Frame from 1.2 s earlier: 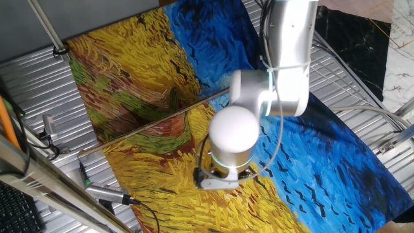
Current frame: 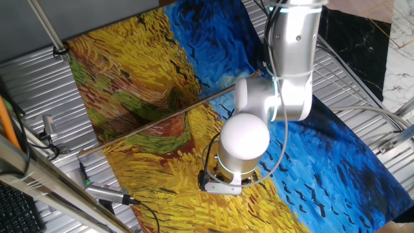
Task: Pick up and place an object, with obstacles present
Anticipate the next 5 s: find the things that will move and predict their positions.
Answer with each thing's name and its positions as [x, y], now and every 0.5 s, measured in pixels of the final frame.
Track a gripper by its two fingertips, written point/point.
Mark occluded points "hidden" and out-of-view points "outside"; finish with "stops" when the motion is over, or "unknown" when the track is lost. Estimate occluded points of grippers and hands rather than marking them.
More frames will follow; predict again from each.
gripper: [238, 184]/[221, 183] [236, 185]/[218, 184] [231, 186]/[213, 186] [226, 188]/[208, 188] [225, 189]/[207, 188] [224, 189]/[206, 189] [223, 189]/[206, 189] [224, 189]/[206, 189] [226, 189]/[205, 189] [231, 185]/[207, 185] [232, 178]/[206, 179]

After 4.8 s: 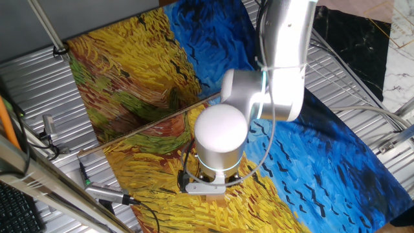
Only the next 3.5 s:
gripper: [231, 184]/[206, 184] [230, 172]/[210, 173] [230, 171]/[216, 170] [224, 169]/[224, 169] [223, 168]/[223, 168] [216, 154]/[216, 154] stops

